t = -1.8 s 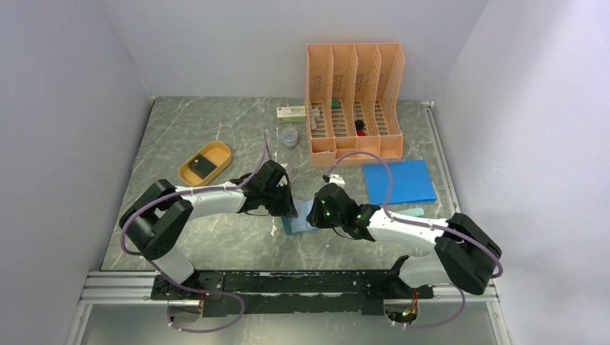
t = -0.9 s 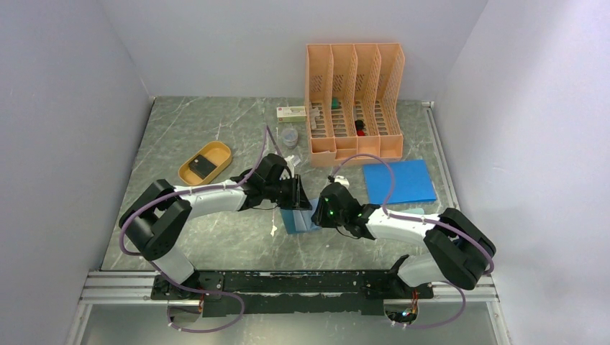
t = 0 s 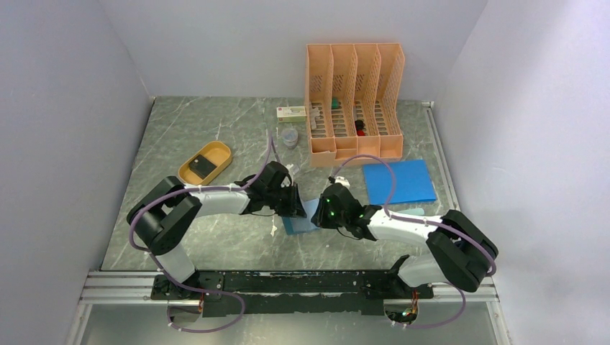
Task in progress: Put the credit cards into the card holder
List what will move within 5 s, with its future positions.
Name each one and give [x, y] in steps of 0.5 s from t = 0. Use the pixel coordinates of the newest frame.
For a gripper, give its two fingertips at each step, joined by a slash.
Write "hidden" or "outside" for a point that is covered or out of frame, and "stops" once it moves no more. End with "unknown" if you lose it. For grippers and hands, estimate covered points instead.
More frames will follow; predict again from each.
robot's left gripper: [304, 217]/[306, 217] [304, 218]/[305, 218] [305, 218]/[305, 218] [305, 218]/[305, 218] [305, 218]/[305, 218] [297, 214]/[306, 213] [287, 206]/[295, 205] [305, 212]/[309, 212] [299, 220]/[299, 220] stops
robot's right gripper: [312, 219]/[316, 220] [309, 218]/[321, 218] [295, 225]/[314, 221] [299, 223]/[313, 220] [305, 222]/[308, 221] [310, 223]/[310, 223] [313, 221]/[313, 221] [312, 222]/[312, 222] [313, 222]/[313, 222] [326, 215]/[332, 216] [305, 213]/[310, 213]

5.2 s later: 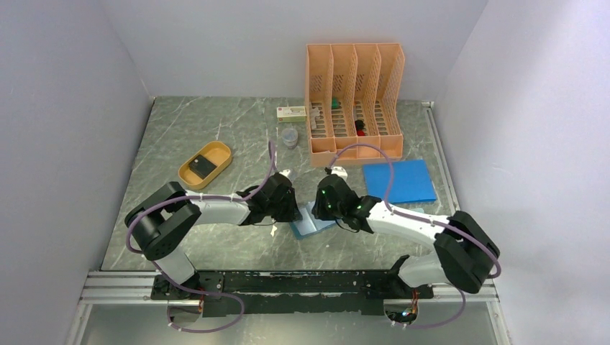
blue card holder: [311, 218] [311, 218] [311, 218] [311, 219] [311, 222] [312, 224] [310, 228] [308, 232] stops
robot's left gripper: [301, 218]/[301, 218] [301, 213]/[301, 213] [306, 208]/[306, 208] [301, 212]/[301, 212] [301, 212]/[301, 212] [303, 212]/[305, 212] [300, 215]/[302, 216] [295, 221]/[296, 221] [291, 215]/[292, 215] [228, 171]/[240, 164] [178, 181]/[189, 168]
robot's right gripper: [312, 211]/[317, 211] [322, 224]/[327, 225] [323, 219]/[328, 220] [315, 187]/[320, 187] [303, 187]/[307, 187] [314, 199]/[317, 199] [322, 211]/[325, 211] [318, 203]/[323, 203] [308, 233]/[312, 233] stops

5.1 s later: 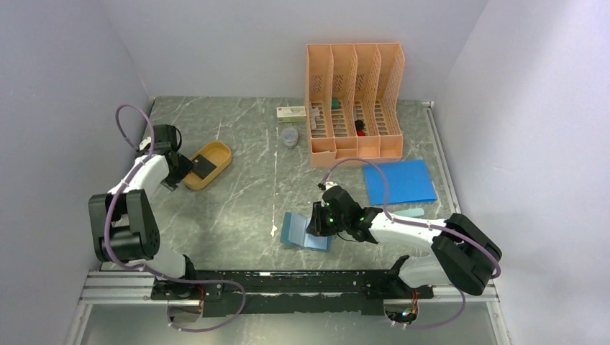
orange oval tray: [206, 165] [206, 165] [214, 169] [242, 179] [274, 184] [288, 184] stops
black credit card: [202, 166] [202, 166] [209, 170] [237, 179] [268, 184] [283, 183] stops
robot's left gripper: [177, 187]/[188, 174] [184, 193]/[191, 185] [192, 190]/[193, 190] [218, 195]/[219, 195] [248, 195]/[248, 195] [263, 193]/[264, 193] [258, 189]/[270, 186] [308, 215]/[310, 216] [295, 233]/[295, 233] [288, 212]/[288, 212] [263, 189]/[263, 189]
robot's right gripper: [307, 230]/[311, 230] [305, 229]/[309, 228] [305, 228]/[309, 228] [307, 229]/[311, 228] [309, 229]/[313, 228] [312, 223]/[317, 222] [313, 222]/[319, 222] [312, 209]/[321, 209] [305, 193]/[317, 194] [292, 182]/[304, 183] [287, 183]/[299, 183]

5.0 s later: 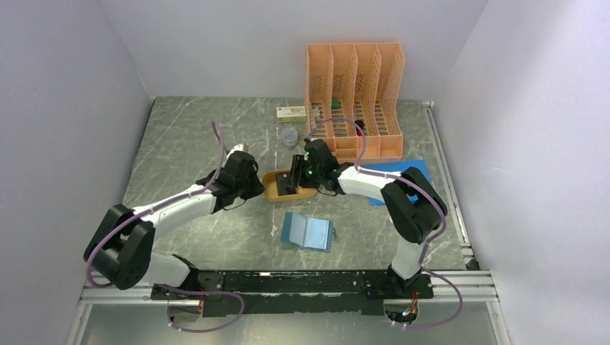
robot's left gripper: [263, 188]/[263, 188] [266, 189]/[266, 189] [266, 188]/[266, 187] [272, 181]/[273, 181] [275, 184]/[275, 184] [275, 185]/[275, 185] [276, 184]/[276, 184] [279, 184]/[279, 184] [278, 184]/[278, 184] stops
robot's right gripper: [287, 183]/[298, 183] [290, 183]/[296, 183] [292, 184]/[299, 184] [286, 184]/[296, 185] [289, 183]/[294, 184] [295, 183]/[296, 183] [290, 182]/[299, 184] [292, 185]/[297, 186] [296, 184]/[298, 184] [300, 183]/[302, 184] [301, 180]/[301, 180]

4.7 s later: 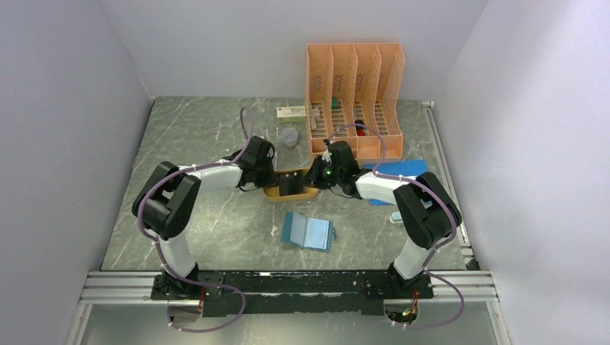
black credit card: [294, 182] [295, 180] [296, 178] [319, 211] [314, 229] [313, 232] [312, 233] [310, 233] [308, 233] stops
robot's left gripper: [276, 183]/[276, 183] [274, 176]/[274, 176] [256, 160]/[265, 158] [278, 209]/[291, 211] [283, 220]/[293, 222] [277, 231]/[284, 232] [279, 230]/[284, 230] stops
robot's right gripper: [300, 182]/[301, 182] [302, 180]/[302, 180] [302, 179]/[302, 179] [323, 209]/[323, 209] [319, 230]/[319, 230] [318, 232]/[318, 232] [316, 232]/[316, 232] [315, 233]/[315, 233] stops

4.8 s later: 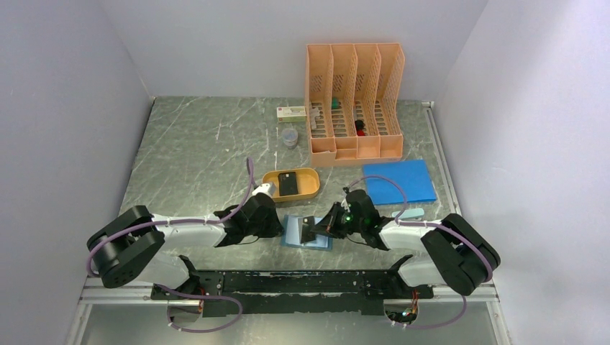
robot's left gripper: [282, 230]/[282, 230] [283, 230]/[283, 230] [283, 231]/[283, 231] [283, 231]/[283, 231] [284, 232]/[284, 232] [277, 235]/[277, 235] [273, 228]/[274, 228] [298, 227]/[299, 228] [298, 232]/[299, 232] [274, 212]/[281, 212] [240, 201]/[251, 198]
robot's right gripper: [312, 229]/[312, 229] [310, 231]/[310, 231] [306, 231]/[308, 233] [299, 231]/[306, 234] [293, 232]/[301, 235] [295, 230]/[308, 233] [308, 219]/[322, 220] [330, 229]/[339, 230] [328, 232]/[336, 233] [318, 206]/[330, 207] [292, 186]/[309, 188]

